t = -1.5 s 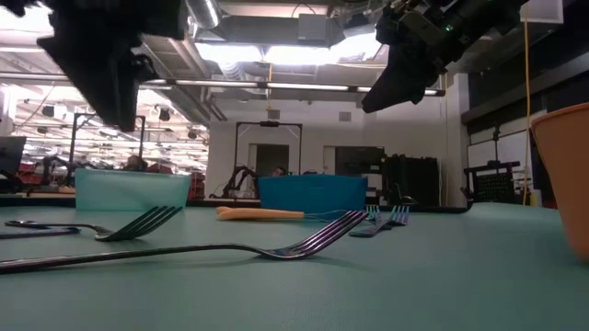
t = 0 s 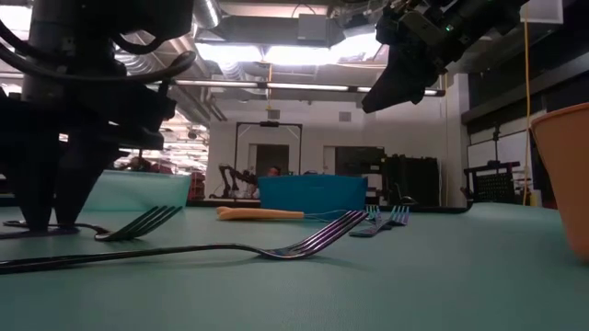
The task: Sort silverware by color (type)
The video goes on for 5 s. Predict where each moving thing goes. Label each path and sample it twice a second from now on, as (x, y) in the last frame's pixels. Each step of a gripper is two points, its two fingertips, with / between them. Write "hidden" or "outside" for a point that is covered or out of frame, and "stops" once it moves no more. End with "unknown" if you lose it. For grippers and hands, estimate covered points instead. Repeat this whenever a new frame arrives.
dark metal fork: (96, 227) (98, 225) (100, 223) (120, 204) (151, 172) (178, 139) (185, 127) (181, 129) (173, 132) (165, 136) (156, 143)
robot's left gripper: (64, 227)/(42, 229) (58, 228)/(53, 228) (57, 228)/(53, 228) (65, 216)/(62, 216) (101, 194)/(99, 194) (160, 128)/(159, 128) (162, 125)/(161, 125) (164, 125)/(163, 125) (159, 128)/(159, 129) (150, 132)/(149, 132) (144, 133)/(143, 134)

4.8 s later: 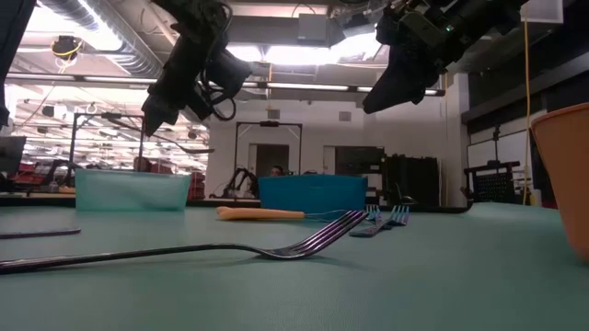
dark metal fork: (160, 137) (150, 153) (140, 169) (130, 185) (131, 187) stops
robot's left gripper: (145, 133)/(145, 133) (122, 138)/(121, 138) (105, 153)/(105, 154) (111, 168)/(110, 169) (113, 169)/(110, 171) (110, 167)/(106, 170) (104, 159)/(99, 162) (136, 146)/(133, 149) (186, 132)/(187, 133) (281, 79)/(285, 74) (278, 24)/(281, 12)

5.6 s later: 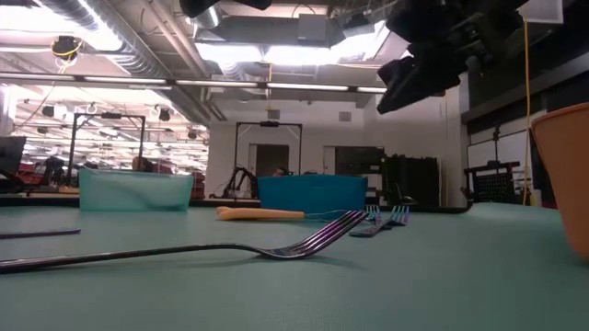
iridescent metal fork: (381, 223) (381, 223) (381, 223) (381, 224) (382, 224) (383, 224) (380, 223) (380, 223) (380, 223) (377, 219) (353, 188)
robot's left gripper: (268, 4)/outside (269, 6)/outside (269, 6)/outside (269, 6)/outside (269, 6)/outside (269, 6)/outside (270, 6)/outside (270, 6)/outside (269, 6)/outside outside (258, 24)/(263, 14)
robot's right gripper: (390, 107)/(381, 110) (395, 168)/(384, 168) (405, 208)/(391, 206) (395, 208)/(382, 204) (402, 234)/(388, 229) (408, 237)/(394, 233) (413, 239)/(410, 239) (408, 238)/(406, 237) (405, 234)/(405, 234) (400, 218)/(400, 218) (393, 215)/(393, 215)

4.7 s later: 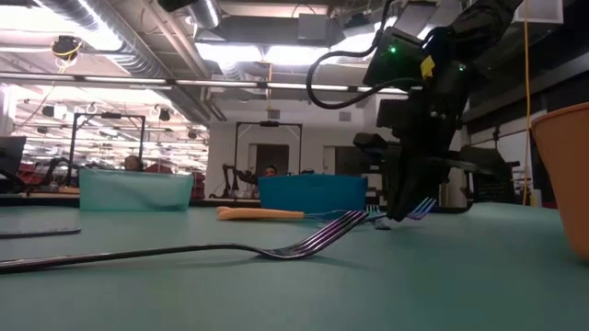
iridescent metal fork: (375, 217) (338, 168) (304, 121) (283, 84) (283, 84) (283, 83) (280, 80) (277, 76) stops
robot's left gripper: outside (258, 36)/(264, 27) (234, 48)/(240, 39) (235, 39)/(241, 29) (243, 47)/(249, 38) (264, 62)/(272, 53) (260, 79)/(268, 71) (258, 77)/(266, 68) (260, 74)/(261, 73) (264, 73)/(264, 73) (266, 75)/(266, 75)
robot's right gripper: (397, 218)/(397, 218) (379, 198)/(379, 198) (322, 125)/(322, 125) (306, 98)/(306, 98) (306, 98)/(306, 98) (305, 97)/(305, 97) (294, 86)/(294, 86) (295, 87)/(295, 87) (296, 88)/(296, 88) (297, 89)/(293, 84) (299, 90)/(291, 83)

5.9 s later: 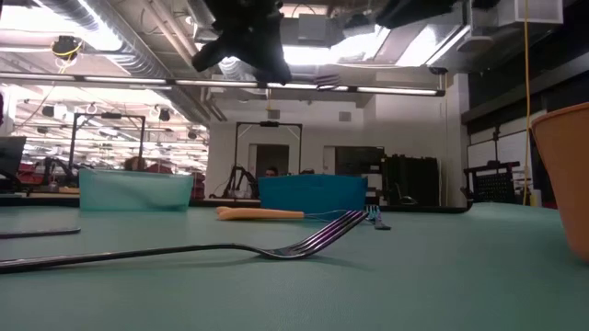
iridescent metal fork: (281, 72) (306, 72) (326, 50) (339, 23) (342, 15) (342, 15) (342, 15) (342, 16) (341, 17) (340, 22) (346, 28)
robot's left gripper: (288, 83)/(288, 83) (318, 84)/(318, 84) (328, 60)/(328, 60) (344, 21)/(344, 21) (347, 13)/(347, 13) (347, 13)/(347, 13) (347, 14)/(347, 14) (346, 15)/(346, 15) (344, 19)/(345, 17) (343, 22)/(346, 16) (334, 59)/(342, 48)
robot's right gripper: (379, 30)/(372, 28) (444, 19)/(438, 21) (409, 34)/(408, 40) (378, 44)/(377, 52) (367, 18)/(364, 28) (362, 4)/(357, 15) outside outside outside (337, 4)/(337, 4) (338, 21)/(338, 21)

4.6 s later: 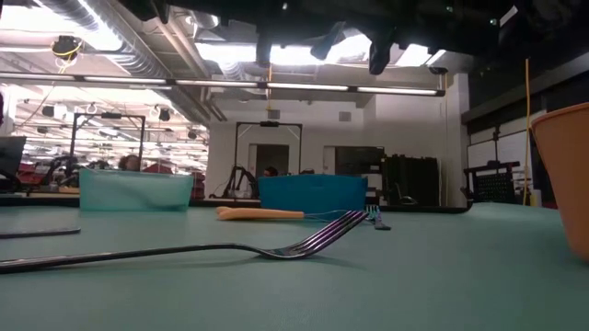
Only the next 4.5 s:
iridescent metal fork: (340, 23) (346, 32) (347, 61) (341, 110) (330, 151) (324, 169) (325, 176) (326, 179) stops
robot's left gripper: (342, 25)/(347, 17) (329, 73)/(337, 63) (305, 113)/(313, 103) (305, 113)/(313, 103) (304, 115)/(312, 105) stops
robot's right gripper: (336, 10)/(336, 10) (339, 23)/(339, 23) (337, 66)/(337, 66) (331, 111)/(331, 111) (319, 154)/(319, 154) (319, 179)/(319, 179) (320, 184)/(320, 184) stops

